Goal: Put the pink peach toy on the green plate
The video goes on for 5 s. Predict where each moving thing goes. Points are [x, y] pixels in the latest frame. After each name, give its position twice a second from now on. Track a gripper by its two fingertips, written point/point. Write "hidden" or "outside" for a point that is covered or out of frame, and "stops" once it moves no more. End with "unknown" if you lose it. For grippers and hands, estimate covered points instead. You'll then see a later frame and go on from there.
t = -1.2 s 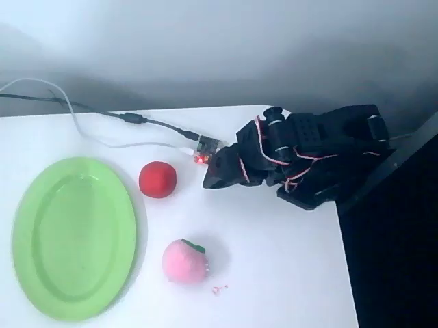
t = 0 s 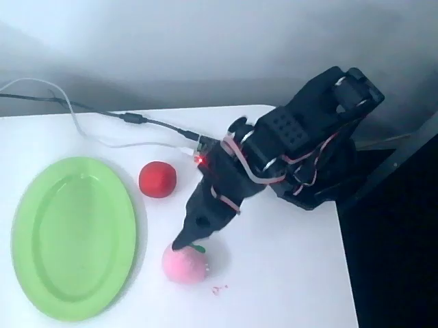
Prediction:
pink peach toy: [185, 262] [185, 262] [185, 262] [186, 263] [161, 249] [103, 231] [74, 238] stops
gripper: [149, 252]/[201, 257] [159, 324]/[213, 313] [135, 304]/[183, 293] [144, 294]/[171, 288] [148, 280]/[155, 279] [46, 221]/[53, 219] [29, 238]/[37, 236] [17, 234]/[80, 223] [62, 189]/[91, 191] [156, 152]/[156, 152] [187, 171]/[187, 171]

